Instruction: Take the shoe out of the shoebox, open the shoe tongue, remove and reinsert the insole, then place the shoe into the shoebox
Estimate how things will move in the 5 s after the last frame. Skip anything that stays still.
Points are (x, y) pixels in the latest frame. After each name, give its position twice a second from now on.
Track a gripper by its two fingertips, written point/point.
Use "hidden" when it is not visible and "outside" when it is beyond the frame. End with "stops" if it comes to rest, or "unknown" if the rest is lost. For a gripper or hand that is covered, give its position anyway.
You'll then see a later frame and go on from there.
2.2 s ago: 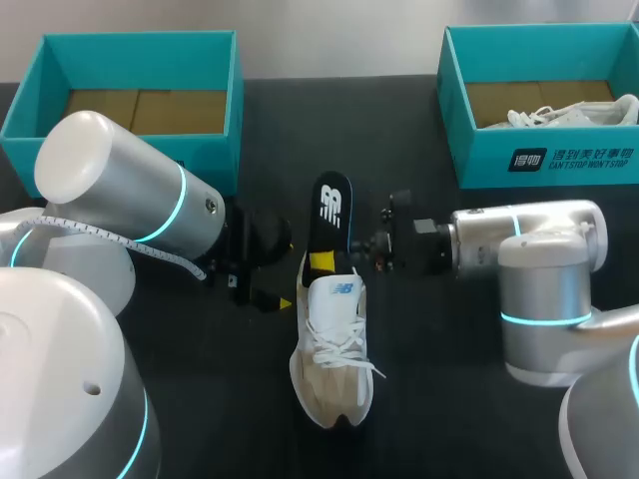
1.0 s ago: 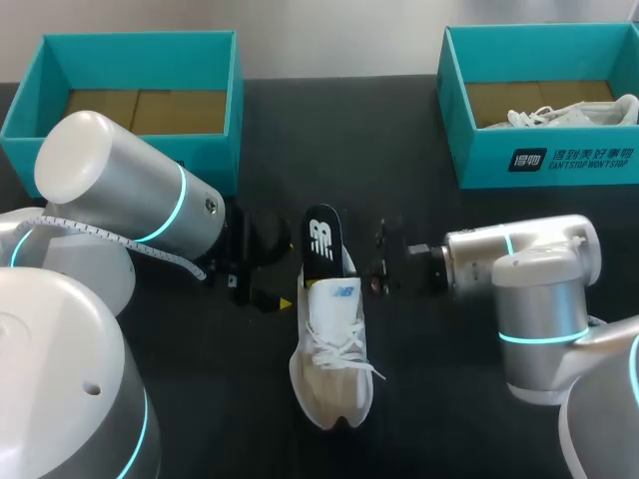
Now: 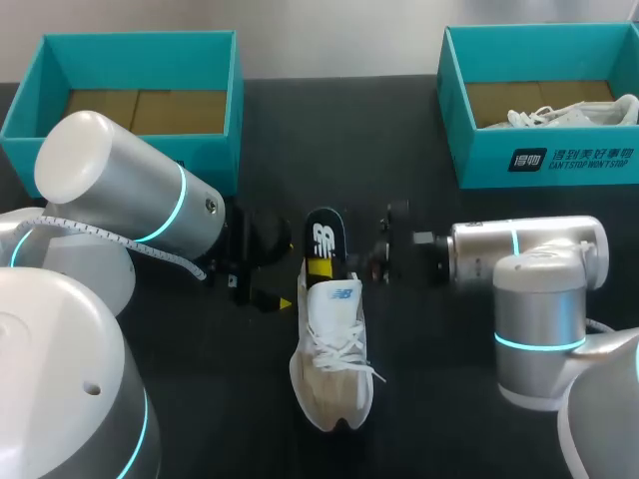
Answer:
black insole: (329, 304) (329, 319) (330, 324) (330, 326) (330, 330) (330, 334) (330, 338) (330, 341) (331, 338) stops
robot's right gripper: (309, 272)/(309, 270) (308, 298)/(309, 297) (307, 285)/(310, 278) (315, 274)/(317, 272) (313, 296)/(314, 296) (308, 288)/(313, 281) (315, 278)/(317, 277) (314, 297)/(315, 296) (308, 284)/(317, 273) (306, 281)/(321, 265) (314, 278)/(330, 263)

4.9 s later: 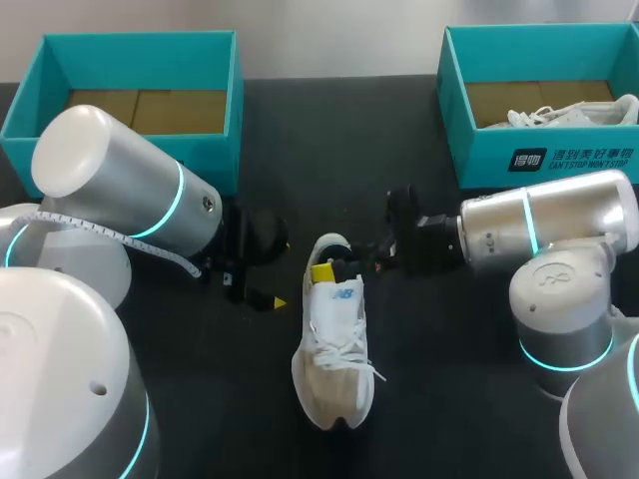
robot's left gripper: (283, 257)/(281, 307) (270, 251)/(267, 301) (245, 244)/(244, 294) (206, 221)/(199, 270) (168, 189)/(150, 238) (128, 175)/(97, 223) stops
robot's right gripper: (313, 281)/(329, 266) (327, 264)/(345, 249) (345, 241)/(367, 225) (352, 208)/(379, 192) (342, 181)/(368, 172) (345, 175)/(346, 174) (338, 171)/(338, 171) (340, 185)/(341, 185) (326, 209)/(326, 209) (323, 230)/(323, 230) (303, 249)/(303, 249)

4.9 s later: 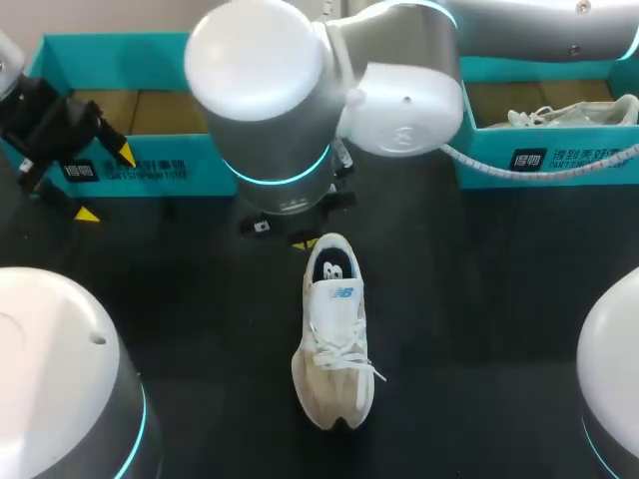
robot's right gripper: (304, 249)/(305, 249) (308, 262)/(308, 262) (315, 276)/(315, 276) (321, 273)/(321, 273) (330, 278)/(330, 278) (329, 282)/(329, 282) (345, 276)/(345, 276) (343, 281)/(343, 281) (350, 285)/(350, 285) (342, 290)/(342, 290) (354, 285)/(354, 285)

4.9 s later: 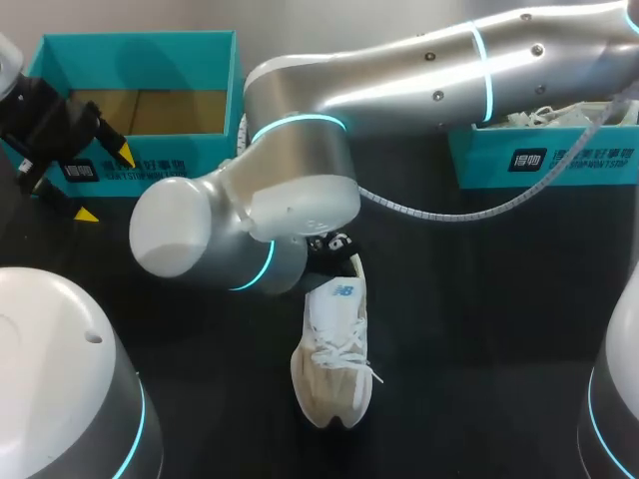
robot's right gripper: (352, 284)/(352, 284) (353, 294)/(353, 294) (342, 279)/(342, 279) (355, 281)/(355, 281) (358, 291)/(358, 291) (345, 296)/(345, 296) (341, 285)/(341, 285) (356, 288)/(356, 288) (342, 294)/(342, 294) (340, 296)/(340, 296) (349, 307)/(349, 307)

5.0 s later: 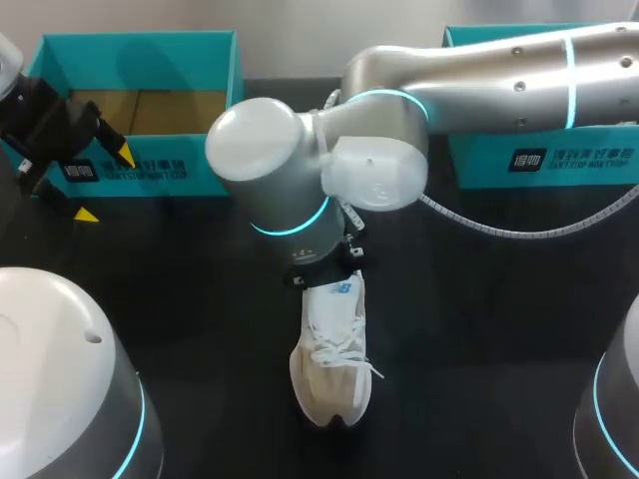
robot's right gripper: (349, 307)/(349, 307) (345, 314)/(345, 314) (335, 306)/(335, 306) (336, 281)/(336, 281) (320, 291)/(320, 291) (331, 279)/(331, 279) (327, 286)/(327, 286) (312, 295)/(323, 293) (300, 302)/(350, 292) (287, 301)/(337, 282) (281, 301)/(328, 276)

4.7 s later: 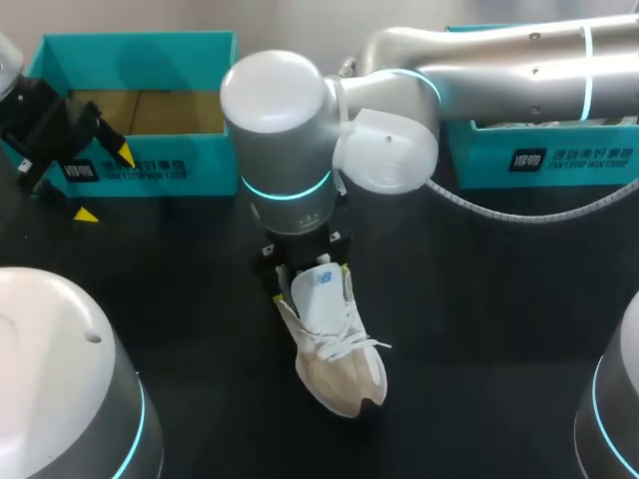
robot's right gripper: (284, 303)/(333, 280) (278, 301)/(326, 276) (286, 304)/(336, 279) (293, 303)/(344, 279) (298, 303)/(350, 279) (300, 319)/(353, 295) (317, 336)/(372, 312) (332, 356)/(388, 330) (359, 345)/(374, 336) (344, 331)/(354, 324) (325, 333)/(334, 325)

